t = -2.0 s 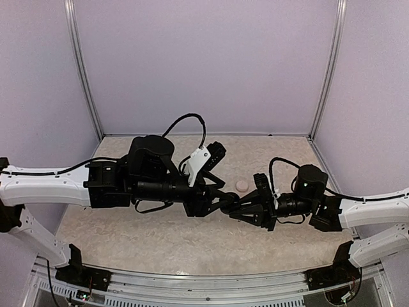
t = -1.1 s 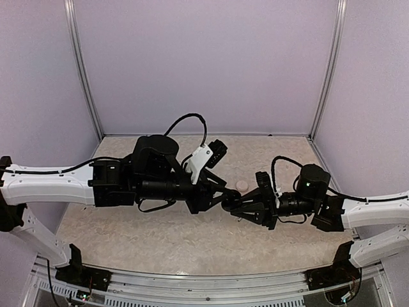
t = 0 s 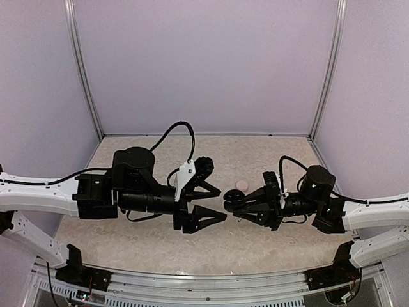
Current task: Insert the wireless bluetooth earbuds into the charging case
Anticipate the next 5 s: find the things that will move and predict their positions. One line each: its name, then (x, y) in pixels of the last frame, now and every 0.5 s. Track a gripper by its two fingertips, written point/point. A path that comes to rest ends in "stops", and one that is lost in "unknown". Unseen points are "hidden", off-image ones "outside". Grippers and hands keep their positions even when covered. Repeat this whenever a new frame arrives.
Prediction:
black charging case: (234, 201) (233, 202) (232, 207) (231, 212) (226, 198) (222, 201) (220, 204) (215, 197) (174, 160) (157, 158) (158, 164)
robot's left gripper: (219, 193)/(225, 217) (226, 203)/(232, 230) (225, 193)/(232, 218) (230, 204)/(235, 233) (210, 183)/(219, 213) (214, 186)/(218, 216) (221, 194)/(223, 218) (216, 188)/(220, 208) (171, 146)/(181, 152) (150, 159)/(160, 158) (154, 165)/(164, 164)
robot's right gripper: (234, 212)/(233, 205) (233, 213)/(231, 206) (233, 217)/(231, 210) (232, 218)/(231, 212) (225, 205)/(224, 200) (222, 210)/(221, 207) (221, 211)/(220, 208) (224, 207)/(221, 199) (243, 171)/(247, 159) (240, 172)/(250, 163) (240, 173)/(252, 168)

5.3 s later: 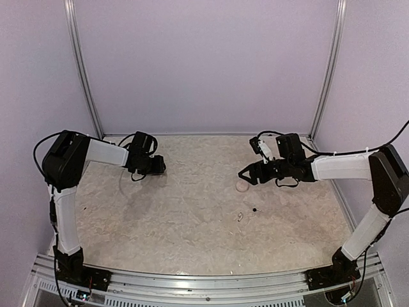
pink charging case: (242, 186) (242, 186) (242, 186) (242, 186) (242, 184) (241, 177) (227, 170) (212, 163) (211, 161) (209, 161) (207, 186)
robot's left gripper: (154, 169)/(164, 168) (151, 169)/(170, 167) (150, 143)/(172, 142) (137, 129)/(159, 126) (134, 126)/(156, 122) (139, 136)/(162, 135) (184, 169)/(205, 180) (200, 165)/(219, 175) (198, 163)/(214, 169) (203, 163)/(214, 167) (200, 163)/(209, 167)
robot's right gripper: (240, 174)/(252, 170) (241, 179)/(251, 173) (239, 185)/(247, 179) (236, 188)/(243, 182) (237, 189)/(243, 183) (238, 185)/(245, 180) (214, 163)/(220, 159) (203, 162)/(210, 160) stops

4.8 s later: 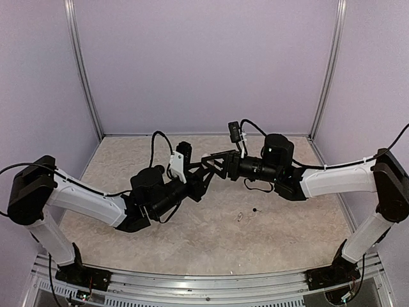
pink charging case: (209, 161) (204, 216) (221, 234) (221, 234) (221, 234) (220, 234) (220, 235) (219, 233) (218, 232) (217, 231) (214, 226)
robot's left gripper: (204, 164)/(214, 168) (191, 163)/(199, 167) (182, 186)/(196, 196) (169, 199)/(182, 208) (166, 200)/(180, 209) (165, 198)/(179, 208) (178, 217)/(190, 236) (191, 227)/(198, 250) (203, 225)/(207, 247) (211, 231)/(212, 243) (211, 228)/(212, 235)
robot's right gripper: (203, 161)/(208, 158) (206, 161)/(212, 156) (228, 177)/(233, 171) (226, 221)/(233, 213) (222, 241)/(229, 230) (216, 241)/(224, 229) (215, 240)/(221, 231) (213, 235)/(218, 227) (210, 237)/(213, 230) (210, 239)/(213, 232) (211, 231)/(215, 222)

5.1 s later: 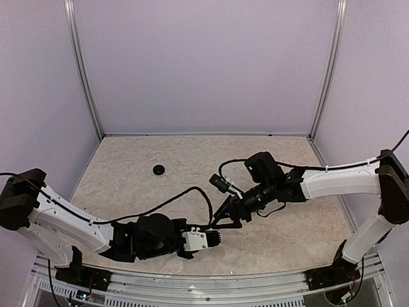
pink charging case: (213, 225) (205, 203) (203, 185) (206, 188) (208, 189) (208, 188) (209, 188) (207, 198) (205, 211) (203, 217) (205, 219)
robot's left gripper: (210, 227)/(211, 233) (199, 192)/(202, 198) (197, 182)/(199, 189) (202, 185)/(203, 192) (202, 185)/(203, 192) (203, 186)/(204, 192) (184, 168)/(192, 190) (171, 181)/(181, 207) (198, 212)/(201, 233) (206, 217)/(207, 233) (206, 217)/(207, 228)
robot's right gripper: (212, 226)/(215, 217) (227, 205)/(228, 192) (224, 199)/(221, 182) (217, 201)/(213, 188) (215, 198)/(212, 189) (215, 199)/(212, 189) (215, 194)/(213, 188) (216, 202)/(216, 197) (213, 214)/(212, 209) (211, 221)/(210, 216) (213, 223)/(212, 218)

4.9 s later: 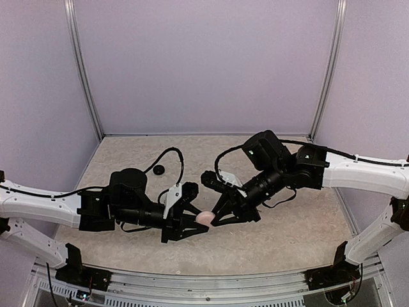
pink charging case: (205, 219) (203, 217) (194, 201) (193, 192) (194, 194) (194, 197) (194, 199) (193, 203) (194, 204) (194, 205) (184, 203)
robot's left gripper: (206, 218)/(208, 229) (203, 217)/(204, 224) (195, 199)/(196, 206) (195, 191)/(197, 199) (192, 194)/(196, 209) (196, 195)/(200, 208) (198, 198)/(201, 208) (198, 202)/(200, 210) (199, 203)/(201, 212) (198, 207)/(200, 216) (189, 207)/(190, 214)
robot's right gripper: (213, 223)/(212, 218) (211, 224)/(210, 214) (206, 211)/(204, 196) (200, 198)/(199, 189) (202, 199)/(201, 193) (202, 200)/(202, 194) (201, 204)/(201, 198) (200, 208)/(199, 193) (199, 207)/(197, 191) (200, 196)/(200, 181) (215, 194)/(212, 173)

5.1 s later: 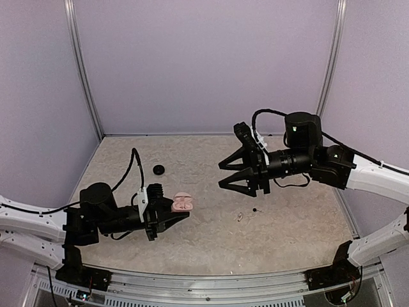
pink charging case: (182, 203) (178, 205) (180, 206) (180, 206) (180, 206) (180, 207) (180, 205) (179, 201) (183, 206) (187, 210) (187, 210)
pale pink earbud: (240, 217) (240, 217) (240, 217) (240, 217) (240, 217) (240, 216) (233, 202) (221, 175) (205, 187) (192, 200) (190, 199)
robot's left gripper: (186, 205)/(188, 213) (182, 207)/(184, 214) (184, 209)/(186, 216) (184, 209)/(186, 216) (184, 209)/(186, 217) (184, 209)/(186, 217) (184, 209)/(187, 216) (183, 204)/(185, 211) (189, 214)/(190, 222) (193, 214)/(194, 222) (194, 210)/(196, 218)
robot's right gripper: (220, 183)/(221, 166) (235, 199)/(239, 194) (238, 213)/(242, 210) (238, 213)/(242, 209) (239, 216)/(243, 212) (239, 215)/(242, 212) (236, 204)/(238, 201) (219, 174)/(221, 167) (200, 194)/(202, 184) (190, 204)/(191, 195) (188, 204)/(189, 196)

